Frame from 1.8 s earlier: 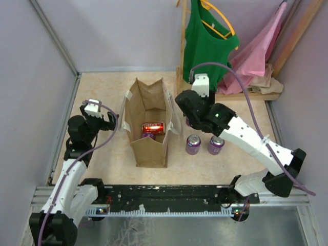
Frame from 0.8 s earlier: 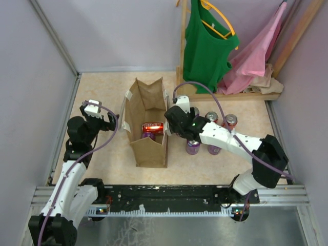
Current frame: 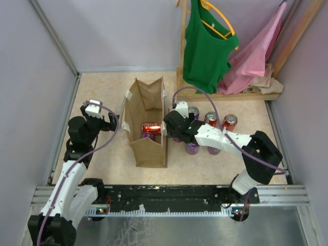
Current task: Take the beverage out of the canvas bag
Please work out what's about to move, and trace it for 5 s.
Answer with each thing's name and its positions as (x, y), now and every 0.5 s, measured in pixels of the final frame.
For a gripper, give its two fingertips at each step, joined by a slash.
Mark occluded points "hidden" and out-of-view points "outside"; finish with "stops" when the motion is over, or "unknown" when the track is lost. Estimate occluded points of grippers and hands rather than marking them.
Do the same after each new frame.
robot's left gripper: (101, 110)/(119, 115) (97, 101)/(116, 106) (97, 92)/(115, 97) (101, 98)/(118, 102) (102, 101)/(119, 105) (102, 103)/(119, 106) (100, 103)/(118, 106) (99, 104)/(117, 106) (99, 105)/(117, 107) (100, 108)/(118, 110) (101, 109)/(118, 111)
robot's right gripper: (173, 130)/(188, 128) (175, 104)/(194, 104) (158, 83)/(170, 80) (134, 122)/(149, 109) (149, 147)/(162, 133) (148, 144)/(160, 132) (156, 144)/(160, 140) (153, 129)/(153, 129) (143, 97)/(147, 95) (144, 138)/(156, 123) (141, 147)/(152, 131)

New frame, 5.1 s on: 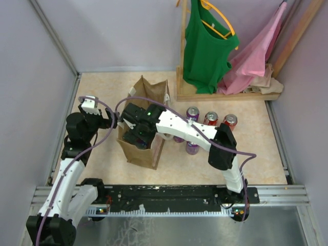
robot's left gripper: (101, 110)/(118, 112) (101, 111)/(118, 113) (101, 112)/(118, 115) (100, 112)/(118, 115) (99, 113)/(117, 115) (97, 112)/(115, 114) (96, 113)/(114, 115) (95, 115)/(114, 117) (98, 118)/(115, 120) stops
robot's right gripper: (142, 148)/(153, 133) (144, 148)/(156, 133) (146, 153)/(158, 140) (153, 154)/(158, 149) (153, 142)/(154, 142) (137, 126)/(152, 113) (141, 150)/(152, 136) (139, 157)/(148, 143) (145, 164)/(155, 151) (147, 162)/(156, 151) (155, 151)/(155, 151)

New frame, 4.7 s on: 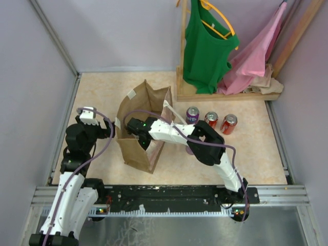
robot's left gripper: (97, 120)/(115, 121) (97, 118)/(114, 120) (93, 114)/(112, 115) (92, 98)/(105, 101) (114, 96)/(115, 97) (108, 96)/(110, 97) (62, 108)/(68, 107) (42, 124)/(49, 119) (46, 120)/(54, 116) (59, 103)/(70, 101) (76, 99)/(88, 100)
robot's right gripper: (153, 154)/(155, 153) (154, 136)/(155, 136) (149, 104)/(150, 104) (148, 101)/(163, 93) (170, 81)/(191, 74) (185, 64)/(211, 53) outside outside outside (175, 20)/(199, 12) (137, 88)/(154, 75)

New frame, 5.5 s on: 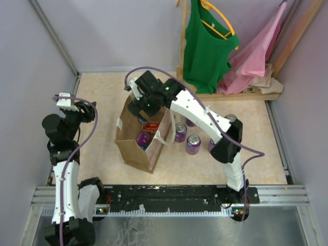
red cola can: (152, 128) (152, 128) (152, 128) hidden hidden hidden (153, 76) (168, 80) (180, 92) (186, 114) (179, 131)
robot's left gripper: (84, 101)/(95, 102) (85, 103)/(98, 104) (89, 105)/(101, 106) (89, 105)/(102, 106) (91, 105)/(103, 106) (91, 106)/(103, 107) (91, 107)/(103, 108) (92, 107)/(104, 108) (93, 105)/(105, 107) (96, 100)/(108, 103) (103, 101)/(114, 105)
robot's right gripper: (141, 122)/(153, 108) (141, 130)/(151, 116) (148, 139)/(158, 125) (152, 136)/(162, 122) (155, 134)/(162, 125) (155, 128)/(163, 119) (152, 85)/(164, 76) (161, 106)/(172, 97) (171, 92)/(186, 84) (177, 120)/(189, 111) (172, 145)/(182, 136)

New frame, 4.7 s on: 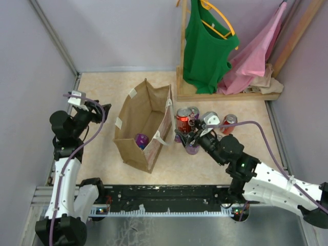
red cola can: (186, 121) (173, 140) (177, 149) (180, 146) (184, 144) (185, 143) (185, 143) (183, 142) stops
robot's left gripper: (99, 100)/(110, 104) (110, 103)/(119, 108) (120, 100)/(127, 113) (141, 112)/(147, 129) (163, 121)/(166, 142) (174, 119)/(177, 139) (180, 124)/(180, 144) (181, 126)/(181, 145) (182, 128)/(182, 145) (182, 128)/(181, 147) (183, 132)/(182, 145)
robot's right gripper: (177, 127)/(189, 119) (168, 151)/(178, 142) (173, 151)/(183, 141) (176, 146)/(188, 137) (177, 145)/(189, 136) (178, 145)/(189, 135) (178, 145)/(189, 135) (176, 144)/(188, 135) stops

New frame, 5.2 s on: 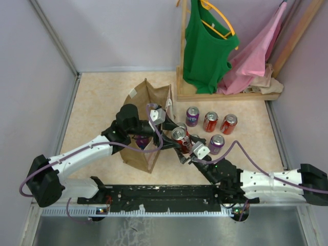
red cola can: (182, 140) (180, 138) (179, 135) (183, 148) (187, 161) (186, 164) (184, 163) (182, 162) stops
robot's left gripper: (183, 131)/(182, 145) (181, 128)/(182, 141) (178, 122)/(181, 135) (185, 139)/(185, 153) (195, 151)/(192, 167) (203, 157)/(199, 172) (184, 153)/(185, 166) (183, 150)/(185, 163) (181, 145)/(184, 163) (179, 108)/(185, 132) (151, 96)/(165, 113)
robot's right gripper: (174, 143)/(186, 133) (176, 141)/(194, 126) (200, 127)/(221, 115) (218, 107)/(244, 104) (210, 107)/(236, 105) (219, 101)/(245, 102) (203, 101)/(230, 101) (207, 101)/(234, 101) (204, 102)/(232, 101) (195, 87)/(225, 85) (197, 104)/(221, 101)

